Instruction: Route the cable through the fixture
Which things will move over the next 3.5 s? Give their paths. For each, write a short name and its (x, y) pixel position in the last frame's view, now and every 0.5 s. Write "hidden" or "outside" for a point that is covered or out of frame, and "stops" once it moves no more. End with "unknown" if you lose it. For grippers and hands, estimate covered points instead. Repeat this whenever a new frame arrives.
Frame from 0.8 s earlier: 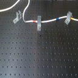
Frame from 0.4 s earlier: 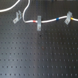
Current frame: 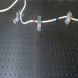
white cable with colored bands: (33, 21) (33, 21) (34, 21) (34, 21) (34, 21) (34, 20) (34, 20) (34, 22)

